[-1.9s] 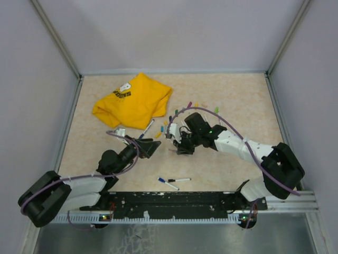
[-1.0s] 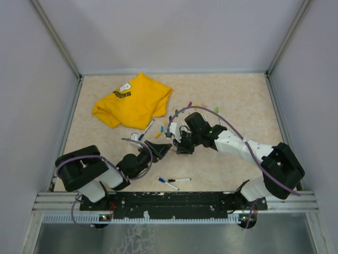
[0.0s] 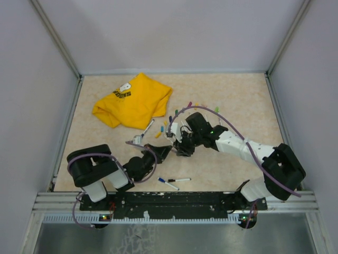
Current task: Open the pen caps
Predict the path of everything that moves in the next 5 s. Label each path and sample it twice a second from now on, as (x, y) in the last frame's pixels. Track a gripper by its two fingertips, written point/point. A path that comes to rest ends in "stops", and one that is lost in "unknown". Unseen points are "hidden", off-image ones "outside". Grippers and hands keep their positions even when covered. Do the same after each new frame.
thin purple-grey pen: (179, 152) (179, 152) (178, 151) (175, 151) (171, 148) (169, 147) stops
robot's left gripper: (171, 146)/(171, 146) (171, 143)/(171, 143) (168, 142)/(168, 142) (144, 123)/(144, 123) (149, 138)/(149, 138) (148, 141)/(149, 140) (146, 141)/(150, 138) (142, 137)/(147, 134) (137, 135)/(151, 135) stops
robot's right gripper: (177, 154)/(178, 149) (176, 156)/(177, 149) (175, 152)/(175, 151) (175, 153)/(176, 152) (171, 153)/(172, 152) (170, 148)/(171, 147) (169, 149)/(172, 146) (168, 143)/(170, 138) (177, 163)/(175, 152) (182, 172)/(178, 161) (179, 177)/(175, 167)

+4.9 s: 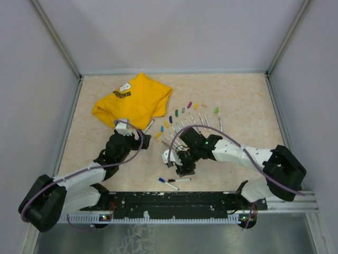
white marker with black tip: (179, 180) hidden hidden hidden (181, 166) (182, 161) (182, 156) (182, 152) (181, 150) (181, 149) (181, 147)
black marker cap: (171, 180) (171, 180) (171, 179) (171, 173) (172, 167) (173, 160) (174, 153) (174, 149) (174, 146) (173, 144) (173, 143)
robot's left gripper: (135, 135)/(150, 135) (134, 135)/(148, 136) (133, 136)/(148, 136) (133, 136)/(148, 135) (133, 136)/(147, 136) (142, 138)/(153, 141) (153, 143)/(160, 146) (160, 145)/(168, 149) (169, 144)/(176, 143) (173, 142)/(176, 141) (175, 141)/(175, 141)
robot's right gripper: (179, 176)/(176, 166) (178, 184)/(175, 176) (177, 180)/(176, 178) (178, 169)/(178, 168) (178, 167)/(178, 166) (179, 160)/(179, 160) (180, 154)/(180, 153) (180, 150)/(180, 149) (178, 147)/(178, 147) (177, 146)/(177, 146) (177, 149)/(178, 144)

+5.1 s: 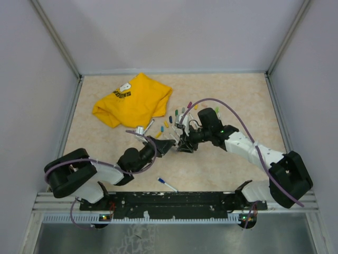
white marker with black tip: (181, 147) (180, 146) (179, 151) (172, 155) hidden (170, 151) (170, 151) (170, 151) (170, 151) hidden (170, 151)
black marker cap: (173, 142) (172, 140) hidden hidden (149, 143) stops
robot's left gripper: (174, 140)/(175, 140) (171, 135)/(171, 135) (145, 118)/(145, 118) (146, 140)/(146, 140) (147, 142)/(148, 141) (146, 141)/(149, 140) (144, 141)/(149, 139) (137, 140)/(148, 137) (131, 136)/(146, 135) (127, 139)/(142, 137) (125, 138)/(140, 136)
robot's right gripper: (177, 150)/(178, 144) (175, 147)/(175, 146) (174, 152)/(174, 151) (169, 156)/(170, 155) (167, 151)/(168, 150) (166, 151)/(168, 149) (167, 150)/(169, 148) (165, 145)/(167, 142) (170, 173)/(169, 162) (167, 188)/(166, 177) (165, 183)/(166, 179)

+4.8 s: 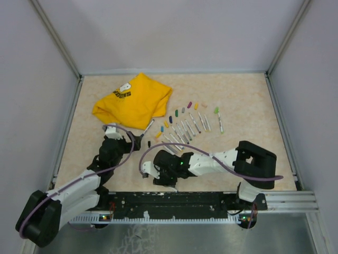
white marker with blue tip: (168, 185) (172, 174) (173, 170) (175, 161) (179, 151) (181, 149) (181, 149) (181, 149) (181, 149) (180, 147) (180, 146)
blue marker cap: hidden hidden hidden (168, 152) (171, 148) (174, 144) (174, 144) (174, 144) (174, 144) hidden hidden
robot's left gripper: (125, 139)/(140, 137) (125, 138)/(139, 136) (124, 138)/(139, 136) (135, 137)/(147, 140) (150, 140)/(157, 146) (160, 143)/(165, 151) (163, 144)/(169, 149) (165, 143)/(171, 147) (171, 139)/(176, 140) (177, 140)/(177, 140) (174, 137)/(174, 137)
robot's right gripper: (165, 185)/(165, 178) (168, 174)/(168, 173) (169, 170)/(169, 169) (172, 162)/(172, 161) (177, 146)/(177, 146) stops

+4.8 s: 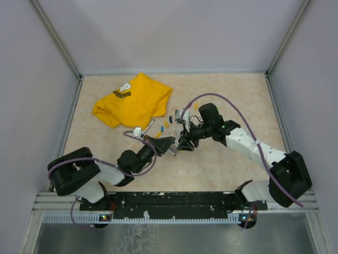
white marker with blue tip: (180, 145) (180, 148) (177, 151) hidden hidden hidden (166, 154) stops
robot's left gripper: (174, 138)/(174, 138) (171, 135)/(171, 135) (145, 122)/(145, 122) (138, 139)/(138, 139) (140, 148)/(140, 148) (141, 148)/(143, 147) (141, 148)/(144, 146) (137, 143)/(146, 140) (135, 134)/(149, 134) (140, 128)/(147, 129) (143, 131)/(146, 131)
robot's right gripper: (177, 148)/(178, 142) (176, 146)/(176, 145) (173, 153)/(173, 152) (163, 158)/(163, 157) (165, 155)/(166, 155) (165, 154)/(166, 152) (165, 154)/(166, 152) (163, 150)/(166, 147) (171, 147)/(175, 137) (175, 147)/(177, 137) (175, 147)/(177, 137)

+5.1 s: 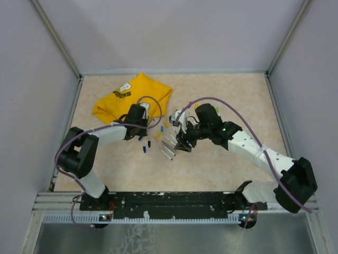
white pen with dark blue cap: (146, 130) (143, 130) (139, 130) (139, 132) (156, 136) (168, 145) (177, 158) (177, 159) hidden (180, 154) (177, 151)
robot's left gripper: (143, 131)/(146, 132) (143, 132)/(145, 132) (139, 133)/(139, 133) (138, 133)/(138, 133) (157, 139)/(157, 139) (168, 148)/(168, 148) (178, 160)/(178, 160) (179, 162)/(179, 162) (172, 147)/(176, 152) (164, 139)/(171, 150) (157, 138)/(163, 153)
robot's right gripper: (175, 147)/(177, 137) (175, 147)/(177, 137) (175, 147)/(178, 136) (176, 148)/(178, 138) (178, 152)/(179, 141) (183, 158)/(181, 147) (185, 159)/(183, 152) (183, 159)/(182, 157) (183, 159)/(183, 158) (182, 153)/(182, 152) (180, 153)/(180, 152)

